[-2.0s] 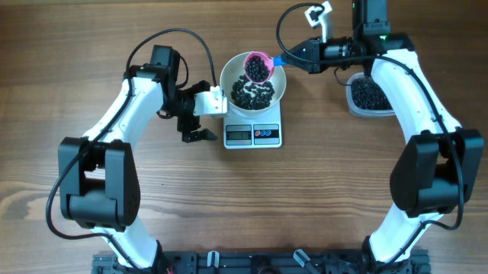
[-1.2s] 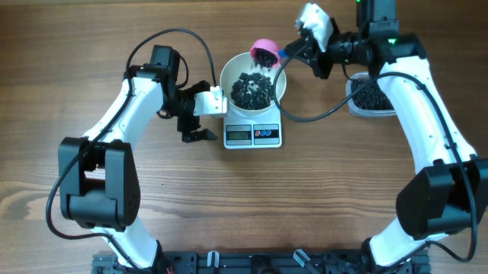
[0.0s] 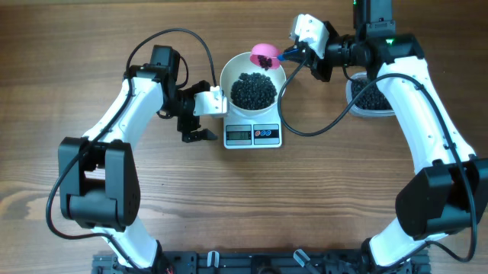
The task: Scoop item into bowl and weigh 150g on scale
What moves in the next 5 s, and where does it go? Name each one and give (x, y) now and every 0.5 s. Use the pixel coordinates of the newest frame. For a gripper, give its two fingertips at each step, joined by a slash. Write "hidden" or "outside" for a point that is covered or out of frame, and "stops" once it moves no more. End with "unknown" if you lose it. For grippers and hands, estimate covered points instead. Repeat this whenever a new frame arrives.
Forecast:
pink scoop with blue handle: (271, 56) (266, 52) (261, 52) (261, 49) (322, 22) (380, 59) (388, 86) (378, 89) (383, 90) (393, 79) (358, 62)
robot's right gripper: (285, 55)/(286, 54) (282, 46)/(283, 45) (282, 45)/(283, 44) (274, 50)/(274, 50) (325, 20)/(325, 20) (410, 57)/(411, 57) (404, 83)/(405, 83) (379, 80)/(380, 80) (399, 84)/(399, 84) (423, 77)/(423, 78) (387, 56)/(387, 57)

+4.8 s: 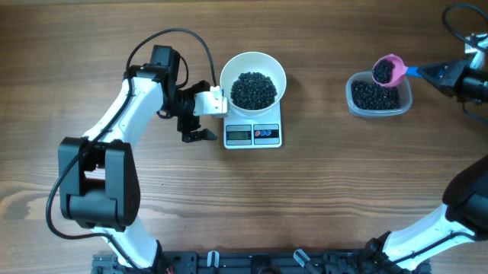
pink scoop with blue handle: (396, 71) (314, 52) (267, 59) (269, 42) (264, 38) (265, 38) (289, 37) (365, 48) (400, 84) (399, 87) (391, 91)
robot's right gripper: (418, 69)/(419, 69) (337, 44)/(337, 44) (287, 51)/(287, 51) (285, 40)/(285, 39) (280, 40)/(280, 39) (280, 38)/(280, 38) (302, 29)/(302, 28) (385, 49)/(386, 49) (408, 74)/(409, 74) (408, 73)/(409, 73) (401, 83)/(402, 83)

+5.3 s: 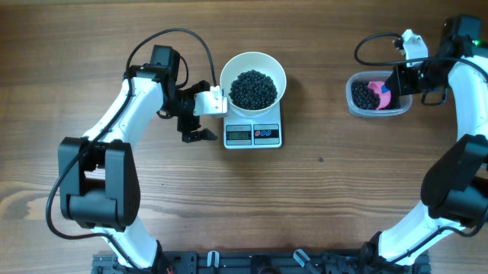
pink scoop with blue handle: (380, 93) (379, 90) (382, 83) (370, 68) (310, 54) (272, 53) (266, 42) (275, 27) (288, 32) (325, 49) (363, 66)
robot's right gripper: (387, 84)/(387, 84) (392, 80)/(392, 81) (406, 79)/(406, 80) (403, 66)/(403, 66) (315, 45)/(315, 45) (284, 47)/(284, 47) (284, 39)/(284, 38) (293, 26)/(294, 21) (293, 26)/(294, 21) (312, 26)/(313, 23) (375, 27)/(377, 26)

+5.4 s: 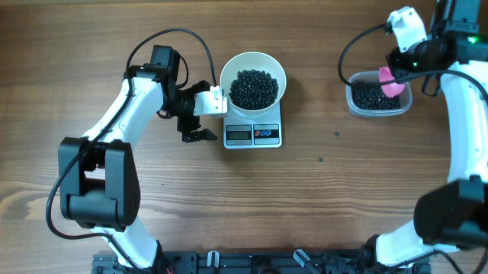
pink scoop with blue handle: (393, 80) (385, 94) (379, 94) (378, 94) (376, 94) (377, 94) (379, 95) (380, 95) (388, 101) stops
robot's right gripper: (392, 61)/(395, 60) (384, 81)/(387, 80) (382, 87)/(386, 85) (381, 86)/(384, 84) (379, 86)/(384, 84) (377, 84)/(379, 83) (381, 85)/(386, 83) (382, 92)/(388, 89) (386, 87)/(392, 84) (446, 70)/(482, 86) (448, 86)/(473, 109)

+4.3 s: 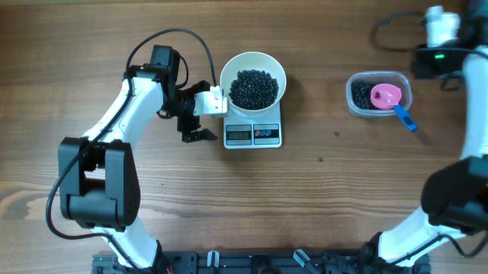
robot's right gripper: (412, 68)/(430, 67) (454, 69)/outside (444, 120)/(453, 142) (392, 98)/(397, 117) (398, 96)/(399, 122) (384, 115)/(387, 146) (388, 120)/(384, 151) (400, 119)/(392, 137) (401, 130)/(399, 136) (401, 125)/(395, 149) (392, 122)/(386, 141)

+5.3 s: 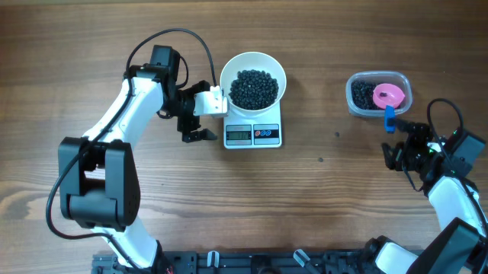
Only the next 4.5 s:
pink scoop with blue handle: (388, 103) (389, 101) (388, 101) (402, 90) (410, 83) (416, 77) (387, 67) (386, 84) (389, 86) (384, 91)
robot's right gripper: (393, 120)/(384, 143) (387, 118)/(381, 136) (389, 118)/(387, 122) (408, 100)/(408, 104) (418, 89)/(419, 93) (426, 88)/(430, 90) (401, 78)/(405, 77) (401, 92)/(405, 90) (401, 94)/(405, 93) (388, 100)/(392, 100)

